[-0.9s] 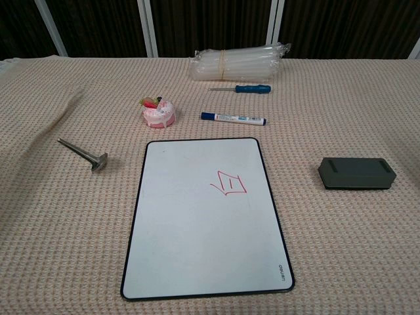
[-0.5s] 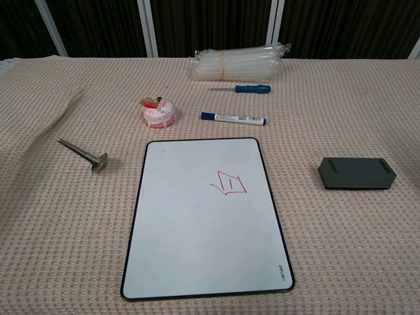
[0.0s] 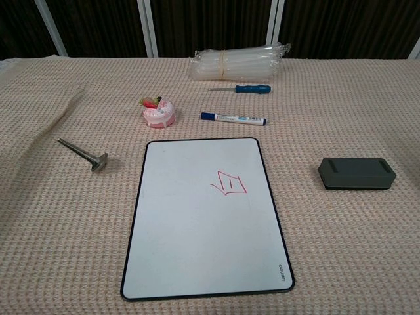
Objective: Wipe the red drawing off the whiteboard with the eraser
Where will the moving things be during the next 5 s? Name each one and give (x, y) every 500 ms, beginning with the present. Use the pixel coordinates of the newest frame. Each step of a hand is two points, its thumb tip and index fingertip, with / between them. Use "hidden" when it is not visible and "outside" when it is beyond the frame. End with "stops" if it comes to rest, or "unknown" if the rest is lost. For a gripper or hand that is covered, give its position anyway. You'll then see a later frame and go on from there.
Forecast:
dark grey whiteboard eraser: (357, 173) (357, 173) (357, 173) (357, 173) (357, 173) (357, 173) (357, 173) (357, 173) (356, 175) (341, 161) (292, 157)
right robot hand: outside outside outside outside (382, 184)/(345, 138) (358, 180)/(329, 146) (355, 183)/(329, 155) (350, 180)/(331, 159) (348, 182)/(330, 159) (332, 167)/(316, 144) (283, 164)/(269, 141)

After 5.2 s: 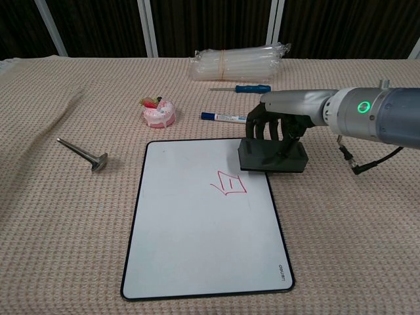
dark grey whiteboard eraser: (272, 155) (237, 157) (229, 168) (232, 188) (234, 192) (240, 160) (270, 150) (296, 151) (313, 162) stops
right robot hand: (264, 162)/(250, 140) (228, 164)/(215, 143) (217, 178)/(205, 155) (221, 199)/(207, 174) (224, 202)/(208, 178) (230, 168)/(219, 147) (259, 157)/(249, 136) (285, 161)/(271, 137) (304, 175)/(284, 146) (318, 172)/(283, 115) (397, 140)/(360, 61)

